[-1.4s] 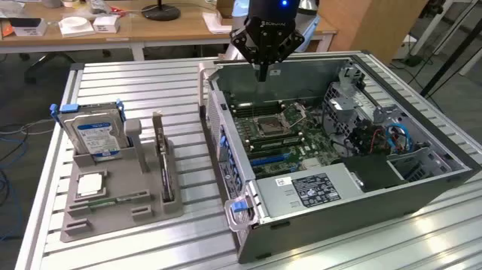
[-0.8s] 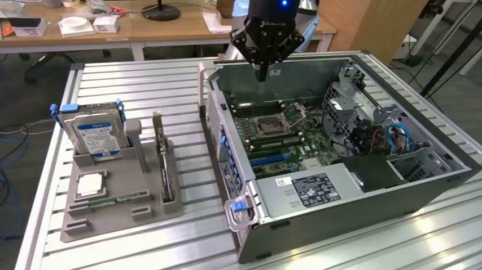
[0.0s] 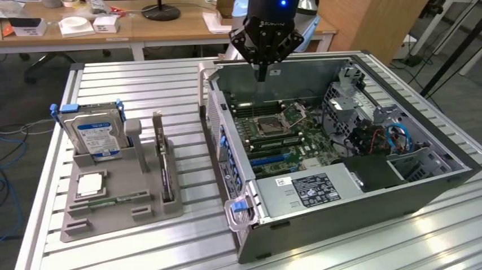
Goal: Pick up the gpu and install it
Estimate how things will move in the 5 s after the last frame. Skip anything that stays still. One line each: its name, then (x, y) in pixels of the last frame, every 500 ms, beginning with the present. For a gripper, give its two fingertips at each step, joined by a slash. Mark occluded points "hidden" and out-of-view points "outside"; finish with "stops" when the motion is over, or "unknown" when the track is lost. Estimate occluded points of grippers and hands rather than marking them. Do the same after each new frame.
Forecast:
gripper: (259, 80)/(259, 80) (259, 80)/(258, 80) (257, 80)/(257, 80) (255, 80)/(255, 80) (254, 80)/(253, 80) (252, 80)/(252, 80) (250, 81)/(250, 81) (249, 81)/(248, 81) (247, 81)/(246, 81) (245, 81)/(245, 81) (243, 81)/(242, 81)

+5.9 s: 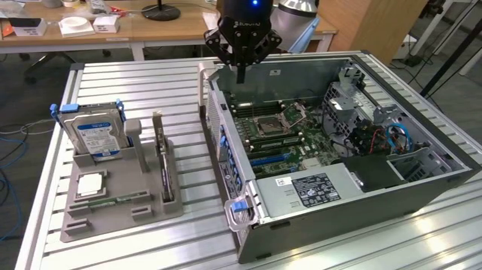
gripper: (239, 82)/(239, 82) (237, 82)/(236, 82) (234, 82)/(234, 82) (232, 82)/(232, 82) (230, 82)/(229, 82) (228, 83)/(227, 83) (225, 83)/(225, 83) (223, 83)/(223, 83) (221, 83)/(220, 83) (219, 83)/(218, 84) (216, 84)/(216, 84)

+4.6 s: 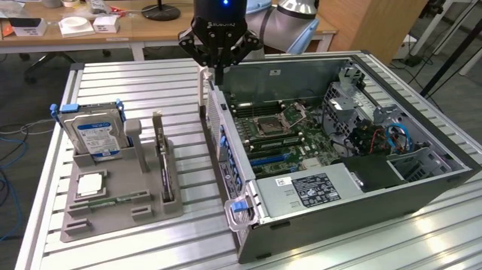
gripper: (218, 84)/(218, 84) (216, 84)/(215, 84) (213, 84)/(213, 84) (211, 84)/(210, 84) (208, 84)/(208, 84) (206, 85)/(205, 85) (203, 85)/(203, 85) (201, 85)/(200, 85) (198, 85)/(198, 85) stops

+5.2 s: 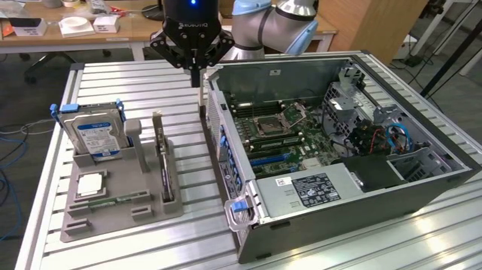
gripper: (195, 86)/(195, 86) (192, 86)/(192, 86) (192, 86)/(192, 86) (192, 86)/(192, 86) (192, 86)/(191, 86) (191, 86)/(190, 86) (189, 86)/(189, 86) (187, 86)/(186, 86) (184, 87)/(184, 87) (181, 87)/(181, 87) (178, 87)/(178, 87)

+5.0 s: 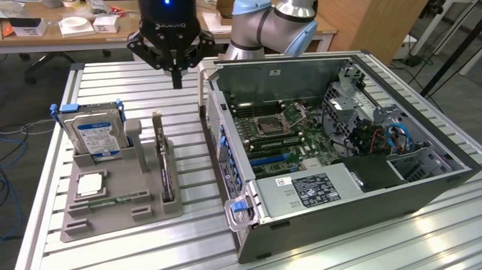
gripper: (178, 87)/(178, 87) (176, 87)/(175, 87) (173, 88)/(173, 88) (170, 88)/(170, 88) (168, 88)/(167, 88) (165, 88)/(165, 88) (162, 89)/(162, 89) (159, 89)/(159, 89) stops

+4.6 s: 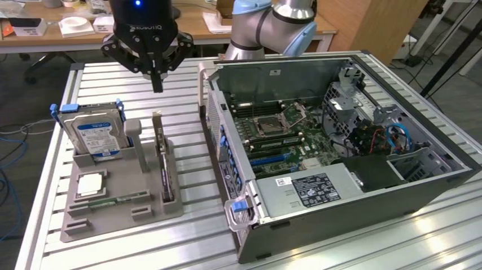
gripper: (159, 91)/(158, 91) (159, 91)/(158, 91) (159, 91)/(158, 91) (161, 91)/(156, 91) (167, 90)/(150, 91) (172, 89)/(145, 91) stops

